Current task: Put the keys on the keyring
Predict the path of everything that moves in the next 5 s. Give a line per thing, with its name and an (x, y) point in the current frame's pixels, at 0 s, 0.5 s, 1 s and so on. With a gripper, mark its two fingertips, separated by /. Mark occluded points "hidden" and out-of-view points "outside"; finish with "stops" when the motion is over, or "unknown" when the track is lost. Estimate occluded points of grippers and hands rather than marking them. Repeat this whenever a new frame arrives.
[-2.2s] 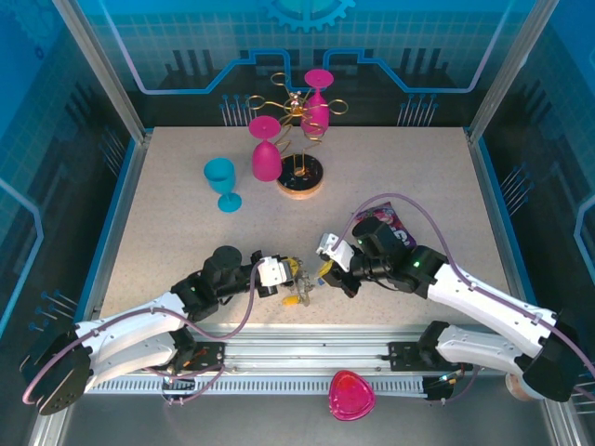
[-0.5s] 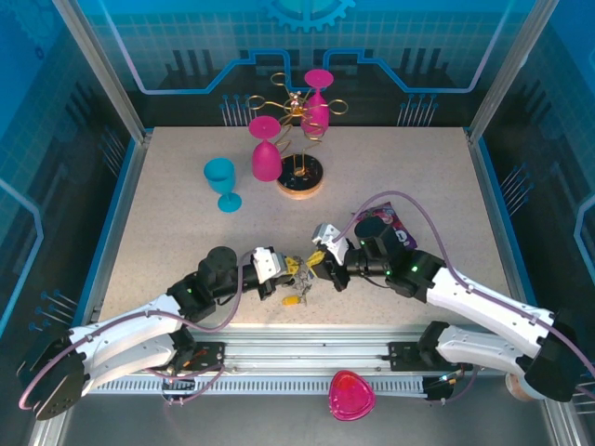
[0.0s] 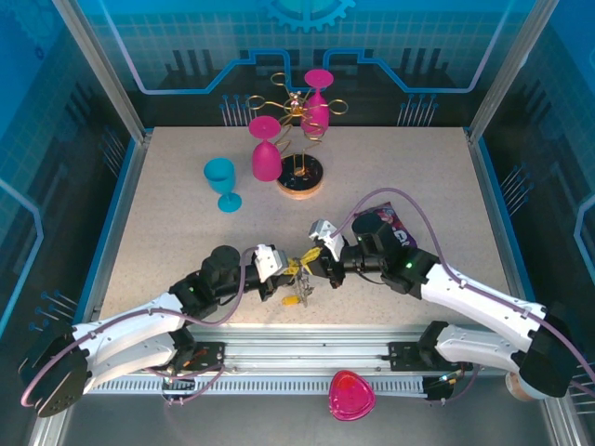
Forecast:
robot's right gripper: (304, 262)/(304, 261) (303, 262)/(303, 261) (305, 257)/(305, 257) (304, 257)/(304, 257) (307, 258)/(318, 246) (317, 264)/(324, 248) (311, 270)/(311, 260) (307, 268)/(307, 267) (304, 267)/(304, 266) (307, 272)/(306, 256) (310, 270)/(311, 259)

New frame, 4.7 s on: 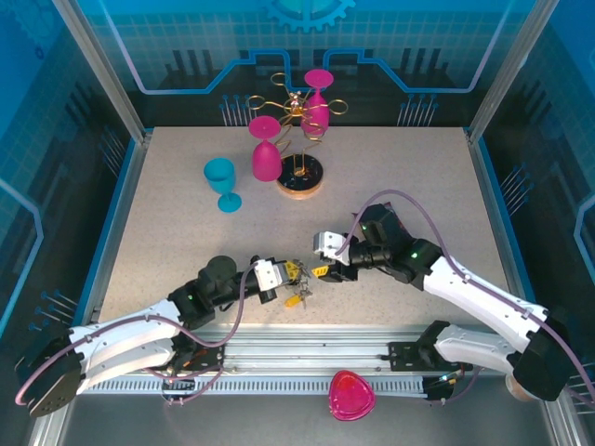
robot's right gripper: (314, 270)/(315, 254) (309, 267)/(309, 262) (308, 271)/(308, 265) (312, 274)/(312, 264) (311, 272)/(310, 266) (308, 273)/(307, 270) (308, 273)/(308, 263) (303, 270)/(303, 269) (306, 267)/(306, 266) (304, 269)/(304, 268) (313, 271)/(313, 257)

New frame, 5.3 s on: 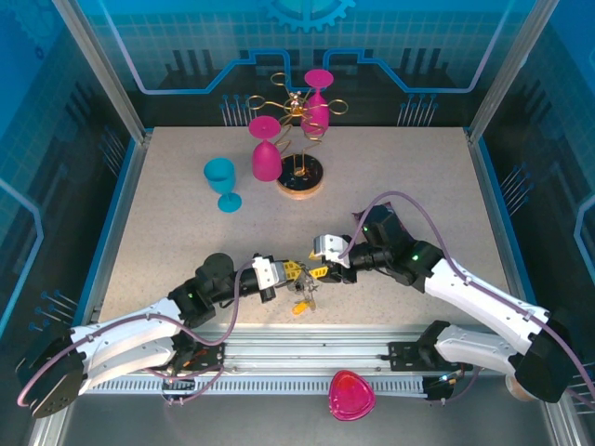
robot's right gripper: (311, 272)/(311, 259) (309, 273)/(308, 262) (305, 271)/(305, 268) (307, 268)/(307, 268) (306, 271)/(306, 270) (313, 273)/(313, 257) (310, 275)/(311, 263) (310, 274)/(310, 273) (310, 280)/(311, 267) (309, 281)/(309, 269) (306, 276)/(306, 272)

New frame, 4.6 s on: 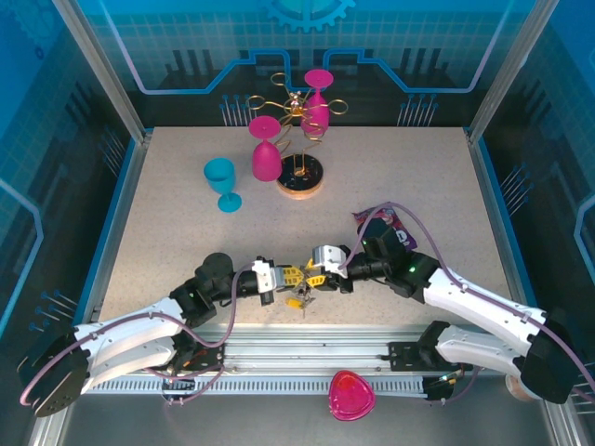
metal keyring with keys and tags: (301, 291) (300, 293) (301, 292) (301, 292) (299, 290) (300, 289) (299, 289) (306, 278) (313, 266) (305, 277) (307, 278)
robot's left gripper: (303, 276)/(304, 276) (303, 274)/(303, 274) (302, 268)/(303, 272) (302, 270)/(302, 272) (299, 271)/(300, 271) (300, 268)/(300, 268) (300, 269)/(300, 269) (304, 265)/(304, 266) (308, 247)/(308, 248) stops
robot's right gripper: (308, 280)/(307, 270) (306, 274)/(306, 274) (307, 271)/(307, 270) (307, 274)/(306, 273) (315, 278)/(315, 262) (311, 275)/(311, 263) (308, 271)/(308, 270) (306, 274)/(306, 269) (318, 263)/(321, 246) (321, 257)/(324, 242) (318, 255)/(320, 242)

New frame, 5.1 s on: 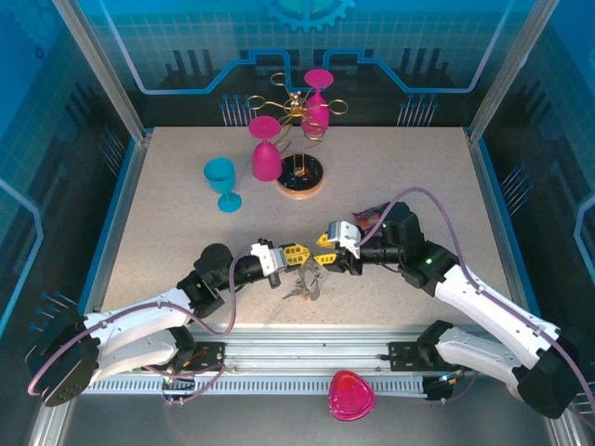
robot's left gripper: (310, 252)/(310, 252) (310, 253)/(310, 254) (302, 241)/(308, 256) (296, 249)/(300, 260) (300, 256)/(300, 256) (299, 261)/(300, 261) stops
robot's right gripper: (316, 258)/(318, 245) (313, 256)/(313, 251) (313, 254)/(314, 253) (310, 256)/(310, 255) (304, 257)/(304, 256) (320, 261)/(322, 248) (311, 265)/(312, 254) (310, 262)/(310, 261) (306, 267)/(308, 255) (308, 265)/(308, 255) (305, 262)/(305, 261)

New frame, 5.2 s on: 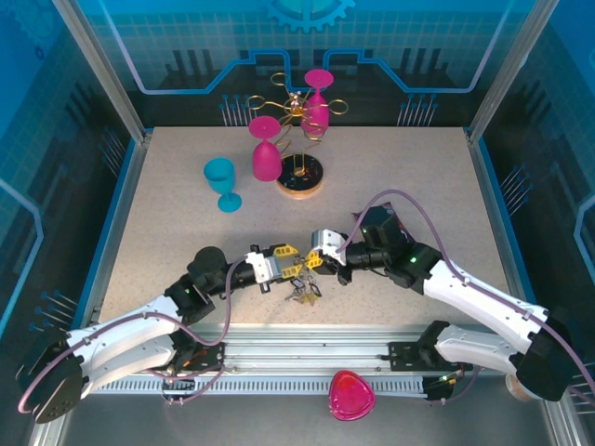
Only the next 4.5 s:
robot's left gripper: (299, 252)/(302, 264) (298, 255)/(300, 265) (298, 260)/(299, 265) (299, 263)/(299, 263) stops
robot's right gripper: (307, 263)/(307, 262) (306, 262)/(306, 261) (304, 263)/(304, 262) (304, 266)/(303, 258) (310, 268)/(310, 258) (309, 264)/(309, 263) (304, 265)/(304, 261) (315, 270)/(317, 253) (306, 278)/(308, 260) (305, 274)/(308, 258)

